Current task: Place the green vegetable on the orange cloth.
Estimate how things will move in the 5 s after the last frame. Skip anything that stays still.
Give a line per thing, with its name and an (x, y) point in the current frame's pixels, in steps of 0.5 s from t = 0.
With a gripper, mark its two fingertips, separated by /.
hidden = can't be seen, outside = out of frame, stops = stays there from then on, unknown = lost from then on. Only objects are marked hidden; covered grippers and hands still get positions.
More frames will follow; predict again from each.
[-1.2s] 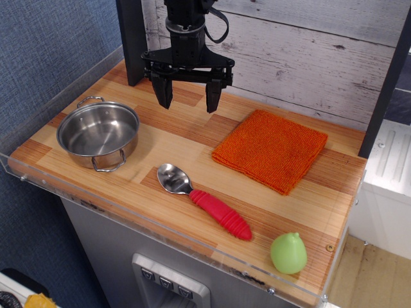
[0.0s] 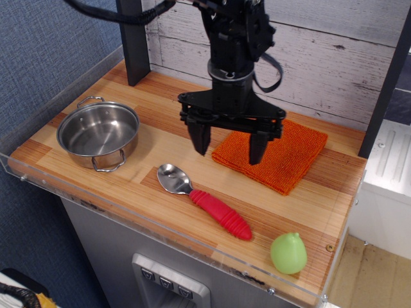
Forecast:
green pear-shaped vegetable: (288, 253) (288, 253) (288, 253) (288, 253) (288, 253) (289, 253) (288, 242) (283, 200) (275, 155) (263, 139) (258, 136)
black robot gripper: (202, 155)/(254, 164) (234, 185)/(291, 199) (256, 215)/(316, 232) (256, 232)/(315, 250) (256, 250)/(314, 268) (263, 262)/(314, 276) (265, 255)/(310, 265) (261, 212)/(303, 219) (254, 168)/(294, 172) (244, 153)/(281, 155) (238, 151)/(276, 151)

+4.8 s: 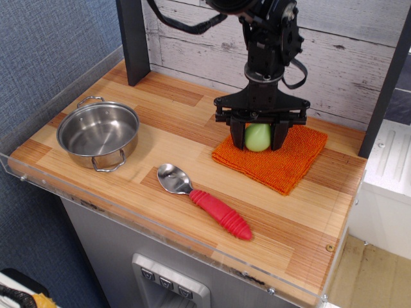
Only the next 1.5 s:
black robot gripper: (240, 149)/(275, 150) (236, 153)/(278, 153) (232, 139)/(278, 139) (214, 122)/(263, 122)

